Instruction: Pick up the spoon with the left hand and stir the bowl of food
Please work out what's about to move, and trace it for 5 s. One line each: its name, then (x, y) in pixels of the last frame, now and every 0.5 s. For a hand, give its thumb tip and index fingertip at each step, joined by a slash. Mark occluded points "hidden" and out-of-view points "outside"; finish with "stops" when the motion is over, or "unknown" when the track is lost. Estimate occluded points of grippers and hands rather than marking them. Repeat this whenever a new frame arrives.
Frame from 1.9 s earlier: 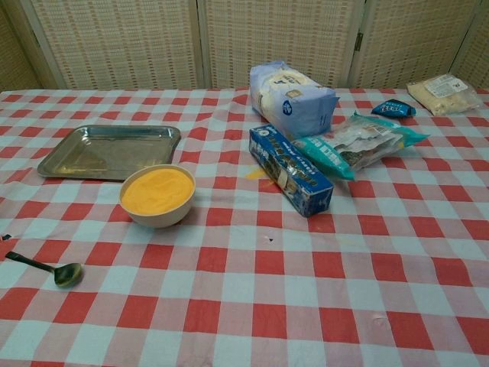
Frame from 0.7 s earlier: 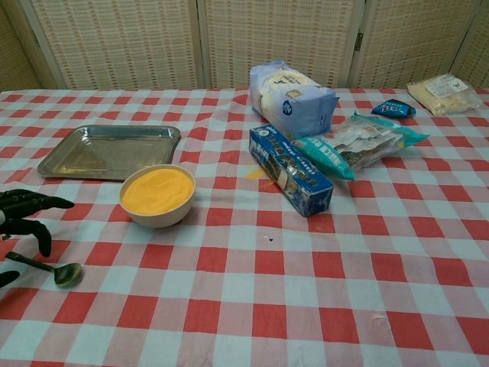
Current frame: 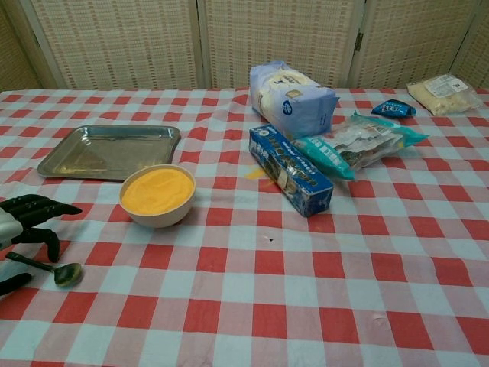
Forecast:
dark metal spoon: (47, 268) (44, 271) (40, 274) (34, 262) (51, 194) (110, 175) (130, 169) (125, 178) (124, 182) (115, 180) (113, 179)
left robot hand: (30, 277)/(53, 261) (37, 277)/(49, 268) (38, 274)/(44, 270) (31, 264)/(36, 259) (49, 195)/(53, 188) (103, 173)/(106, 167) (119, 167)/(121, 162) (112, 176)/(115, 170) (113, 183)/(119, 173) (110, 183)/(139, 142) (77, 184)/(109, 147)

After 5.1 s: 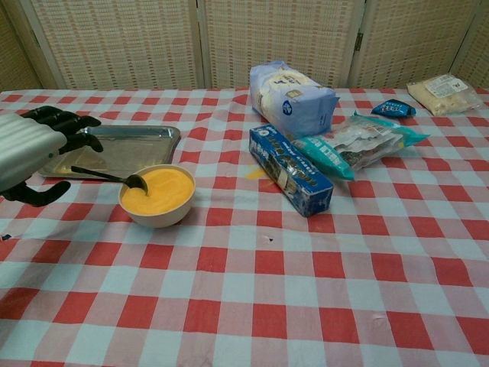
dark metal spoon: (113, 179) (113, 179) (113, 179) (113, 179) (113, 179) (113, 179) (113, 179) (111, 178) (112, 173) (116, 163) (146, 161)
left robot hand: (69, 184)/(101, 150) (63, 176)/(86, 166) (79, 154)/(97, 148) (83, 166)/(99, 161) (73, 170)/(89, 164) (74, 170)/(84, 168) (74, 171)/(79, 169) (73, 170)/(78, 168) (74, 164)/(78, 162) (76, 153)/(80, 151) (106, 149)/(110, 145)

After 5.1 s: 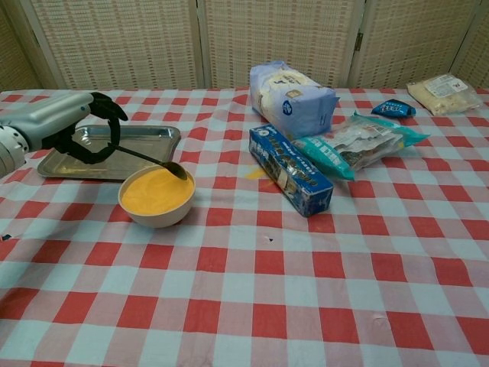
dark metal spoon: (151, 161) (143, 162) (131, 171) (126, 169) (129, 164) (121, 174) (112, 180) (117, 174) (115, 183) (122, 173) (122, 167)
left robot hand: (112, 149)/(115, 144) (105, 151)/(108, 147) (92, 161)/(95, 156) (87, 154)/(90, 150) (90, 152)/(94, 148) (80, 165)/(84, 161) (68, 171)/(71, 167) (73, 158)/(77, 154) (74, 167)/(77, 162) (83, 157)/(86, 153) (81, 155)/(84, 150)

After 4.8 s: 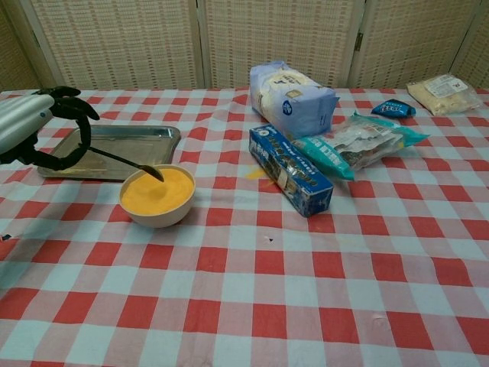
dark metal spoon: (124, 161) (118, 178) (122, 177) (125, 158) (120, 162) (117, 175) (108, 176) (106, 162) (113, 141) (114, 128) (116, 150)
left robot hand: (83, 150)/(86, 145) (78, 165)/(81, 161) (84, 164)/(87, 159) (83, 147)/(86, 142) (81, 150)/(84, 146) (75, 166)/(79, 162) (66, 162)/(69, 157) (64, 145)/(67, 140) (72, 130)/(74, 125) (76, 121)/(79, 114) (83, 135)/(85, 112)

